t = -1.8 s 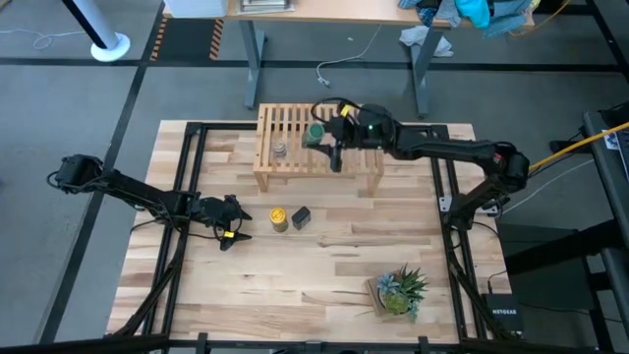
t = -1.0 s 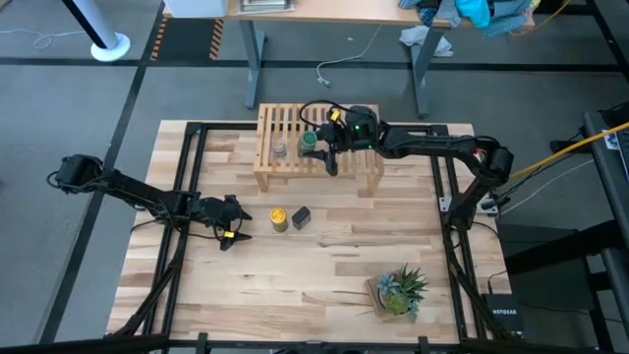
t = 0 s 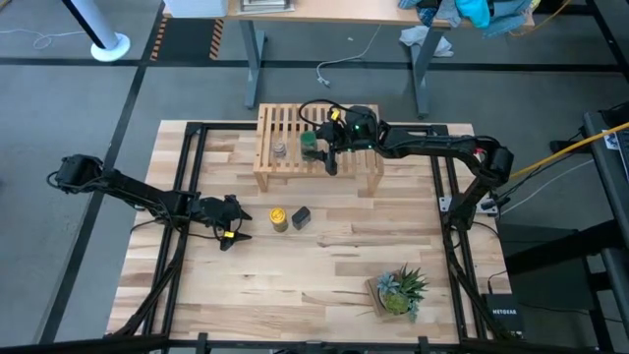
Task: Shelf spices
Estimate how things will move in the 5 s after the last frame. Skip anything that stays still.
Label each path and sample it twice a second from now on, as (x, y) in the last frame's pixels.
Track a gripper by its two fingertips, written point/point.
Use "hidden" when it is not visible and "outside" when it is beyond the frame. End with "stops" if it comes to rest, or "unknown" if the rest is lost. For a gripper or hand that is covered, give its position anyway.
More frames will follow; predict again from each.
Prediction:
robot's left gripper: (252, 220)/(252, 237) (252, 220)/(252, 237) (252, 220)/(252, 237) (252, 220)/(252, 237) (252, 220)/(252, 237) (252, 219)/(252, 237) (265, 212)/(263, 229) (265, 214)/(262, 228) (260, 212)/(263, 226) (274, 216)/(279, 234) (284, 209)/(290, 226)
robot's right gripper: (304, 153)/(305, 138) (303, 153)/(304, 135) (300, 150)/(301, 130) (313, 141)/(315, 120) (357, 173)/(357, 152) (384, 187)/(386, 169) (384, 194)/(386, 176) stops

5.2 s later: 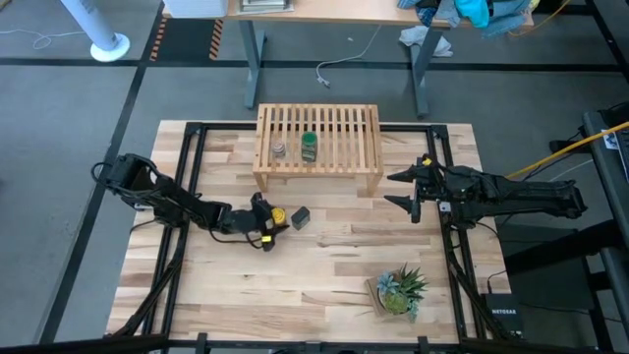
yellow-lidded spice jar: (278, 219) (287, 223) (299, 213) (313, 181) (330, 162) (349, 150) (353, 146) (348, 132) (338, 111) (331, 105) (324, 109)
robot's left gripper: (286, 212)/(290, 225) (294, 220)/(296, 230) (308, 211)/(310, 222) (325, 175)/(326, 187) (341, 156)/(341, 168) (362, 142)/(361, 153) (363, 149)/(361, 158) (357, 129)/(356, 138) (346, 107)/(346, 116) (337, 99)/(338, 107) (332, 102)/(332, 110)

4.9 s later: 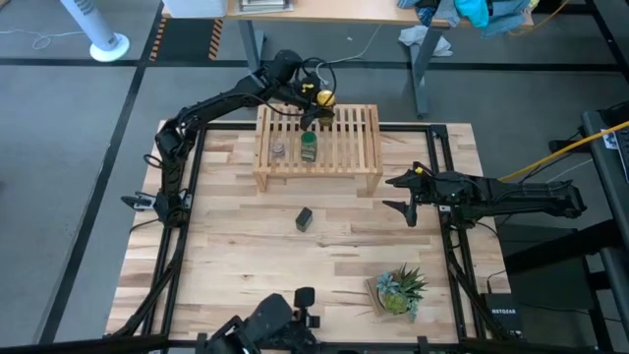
robot's left gripper: (333, 105)/(333, 113) (324, 104)/(324, 112) (323, 107)/(323, 114) (320, 112)/(320, 120) stops

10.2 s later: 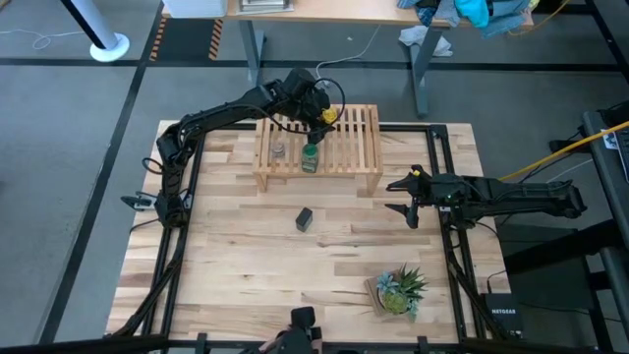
robot's left gripper: (331, 117)/(334, 127) (328, 112)/(331, 122) (326, 110)/(329, 120) (326, 110)/(328, 121) (326, 111)/(328, 121) (324, 109)/(327, 120) (325, 108)/(329, 118) (325, 107)/(329, 117) (324, 107)/(328, 117) (323, 104)/(330, 121) (320, 97)/(327, 114)

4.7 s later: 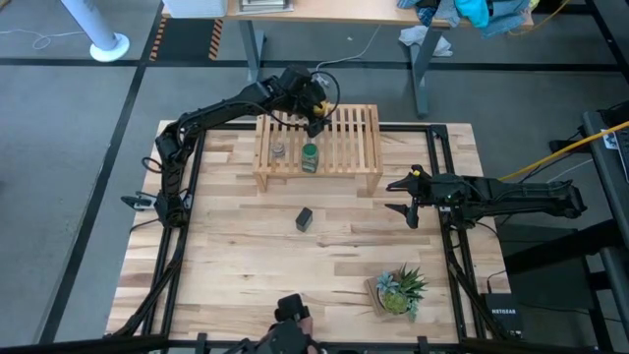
robot's left gripper: (323, 104)/(329, 120) (317, 93)/(324, 111) (309, 114)/(314, 133) (302, 171)/(308, 193) (297, 203)/(308, 223) (302, 204)/(316, 220) (262, 196)/(279, 211) (251, 206)/(267, 218) (267, 208)/(280, 222) (280, 204)/(291, 220) (290, 209)/(300, 225)
robot's right gripper: (385, 205)/(389, 186) (385, 205)/(389, 186) (385, 205)/(389, 186) (385, 205)/(389, 186) (385, 205)/(389, 186) (386, 205)/(389, 186) (386, 205)/(389, 186) (386, 205)/(389, 186) (385, 206)/(389, 188) (378, 214)/(379, 197) (376, 216)/(377, 200)

